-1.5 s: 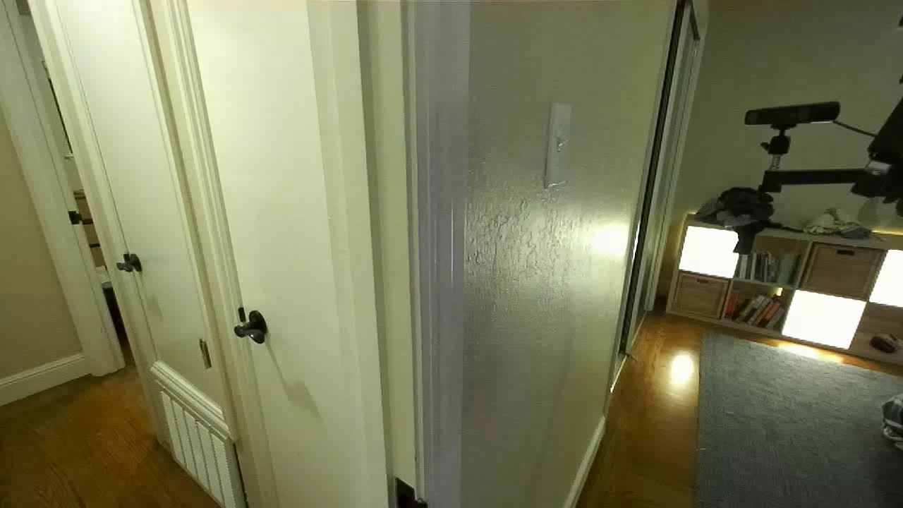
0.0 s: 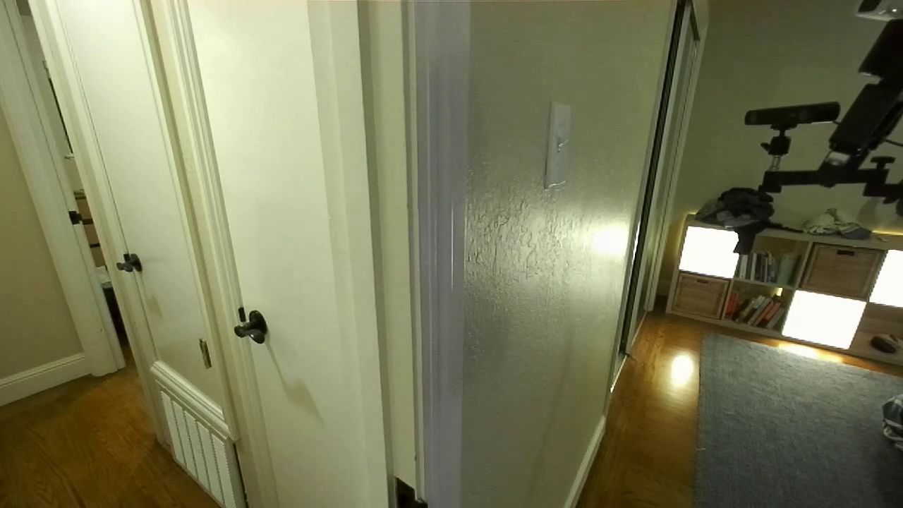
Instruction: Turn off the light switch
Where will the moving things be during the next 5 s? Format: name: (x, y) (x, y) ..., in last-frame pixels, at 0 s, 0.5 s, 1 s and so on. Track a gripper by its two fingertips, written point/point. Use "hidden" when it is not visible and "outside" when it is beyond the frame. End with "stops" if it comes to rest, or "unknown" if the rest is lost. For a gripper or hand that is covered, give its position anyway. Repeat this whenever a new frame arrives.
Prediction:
black robot gripper: (818, 182)/(830, 185) (774, 171)/(785, 174) (729, 161)/(740, 164) (684, 148)/(695, 152) (640, 135)/(649, 140) (601, 125)/(609, 131) (585, 130)/(594, 136) (569, 134)/(579, 141) (561, 138)/(571, 145) (563, 142)/(573, 148) (567, 151)/(577, 157)

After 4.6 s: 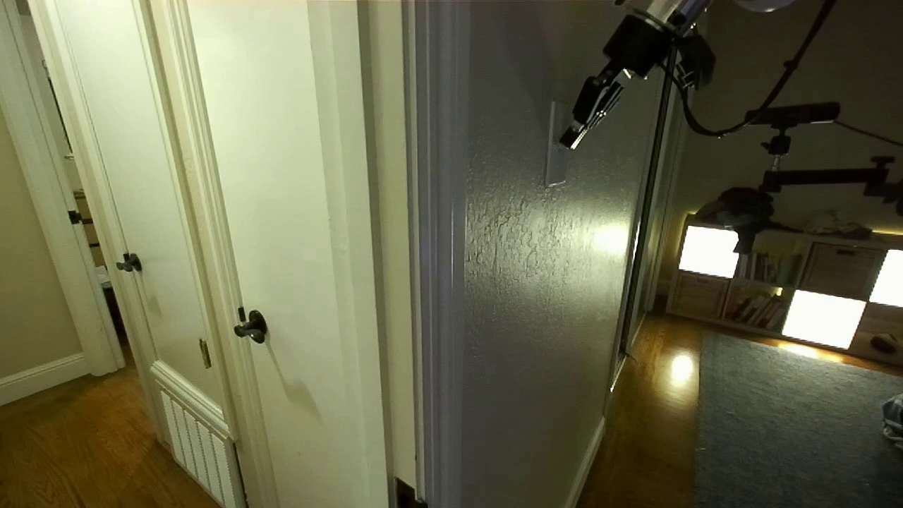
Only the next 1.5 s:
black robot gripper: (563, 143)/(573, 148) (569, 155)/(579, 161) (600, 189)/(608, 192) (667, 195)/(677, 196)

